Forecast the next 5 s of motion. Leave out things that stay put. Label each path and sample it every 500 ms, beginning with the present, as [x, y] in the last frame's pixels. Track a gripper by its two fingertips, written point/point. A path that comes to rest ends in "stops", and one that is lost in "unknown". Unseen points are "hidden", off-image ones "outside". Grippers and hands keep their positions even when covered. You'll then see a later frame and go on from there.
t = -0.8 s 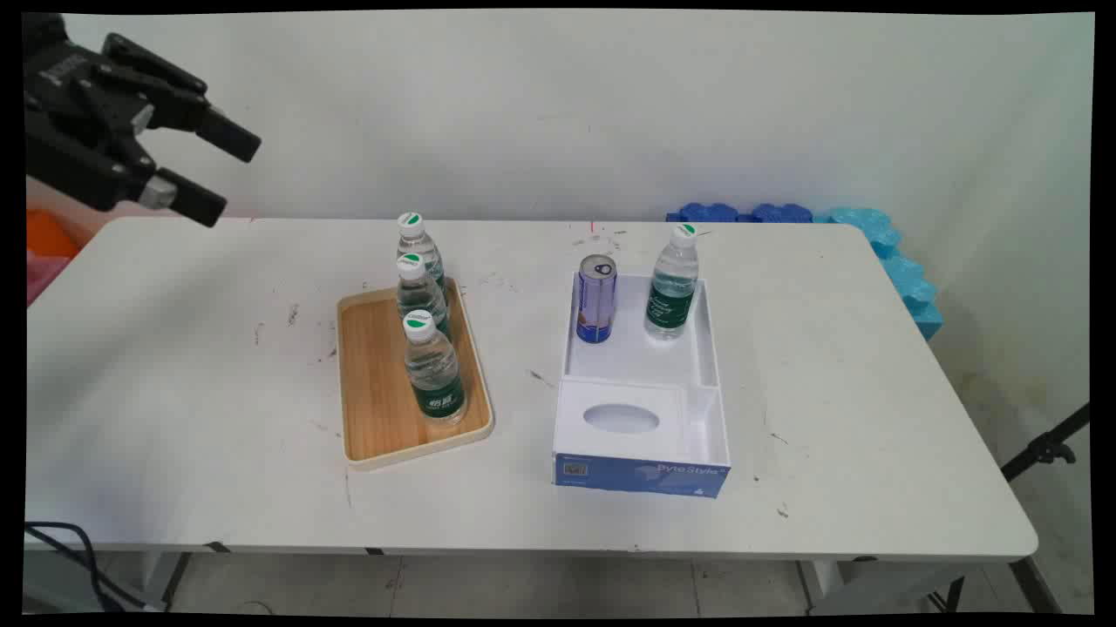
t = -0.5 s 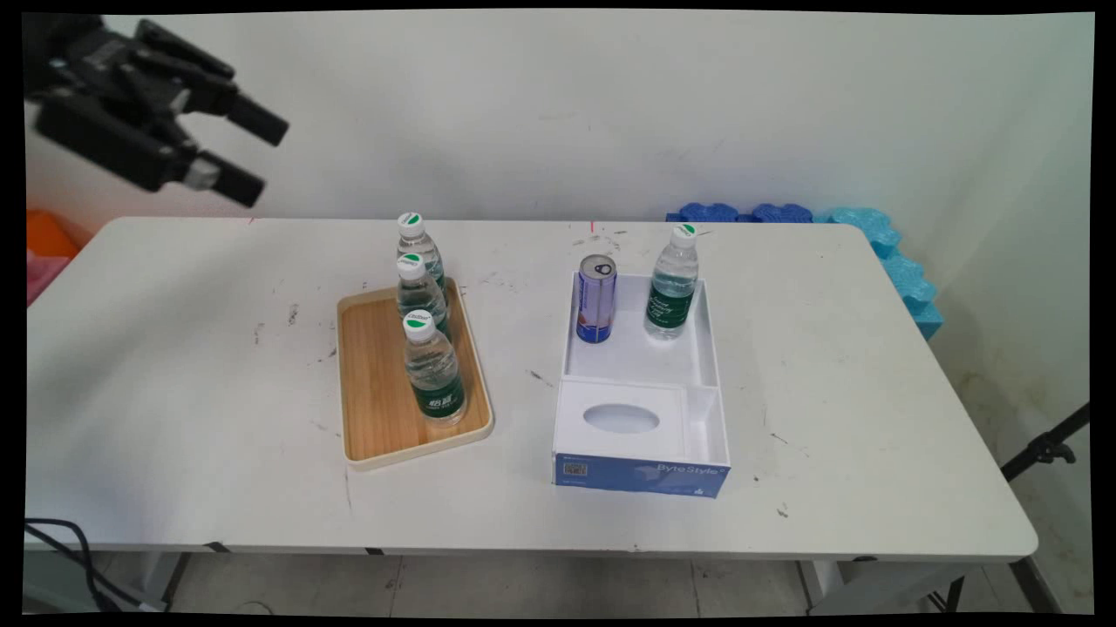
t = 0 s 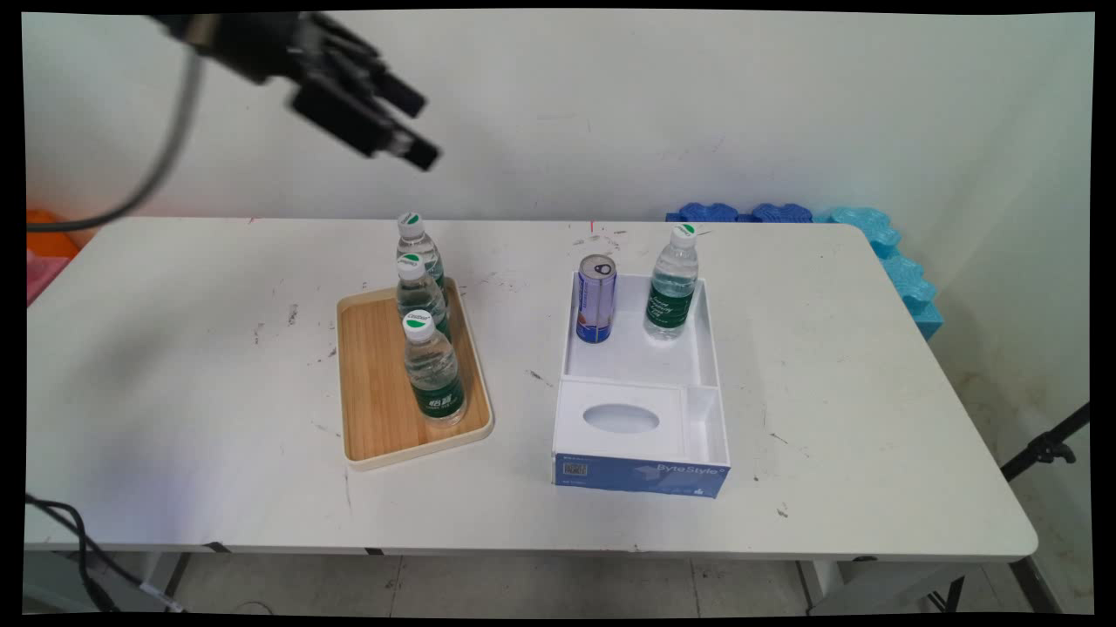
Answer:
clear water bottle with green label: [673, 284] [673, 284] [673, 284] [673, 284] [673, 284] [675, 285] [680, 284] [673, 255] [624, 204] [537, 170] [433, 164]
black two-finger gripper: [431, 160]/[420, 108] [520, 191]/[511, 150] [609, 222]/[601, 193] [676, 251]/[668, 229] [694, 272]/[684, 247] [701, 279]/[691, 256] [704, 278]/[696, 257] [698, 247]/[690, 226] [648, 196]/[643, 175] [556, 160]/[555, 137] [446, 155]/[450, 128]

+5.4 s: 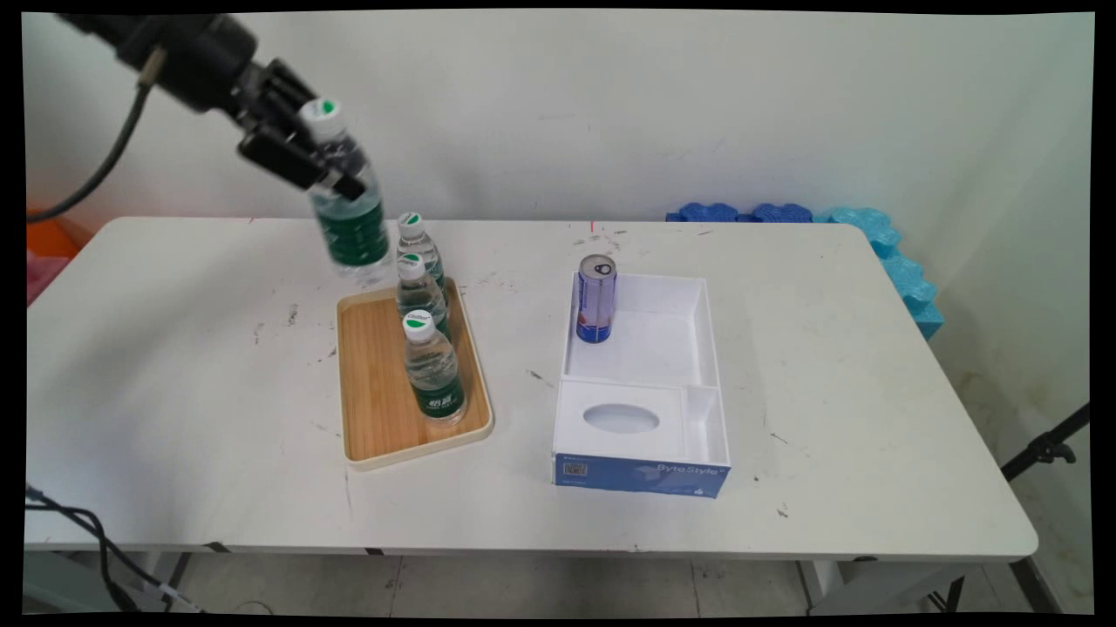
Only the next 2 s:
clear water bottle with green label: [345, 197] [320, 261] [352, 310] [372, 333] [384, 347]
black two-finger gripper: [356, 190]/[363, 162] [328, 258]/[337, 230] [361, 307]/[364, 280] [383, 330]/[385, 304] [396, 345]/[398, 319]

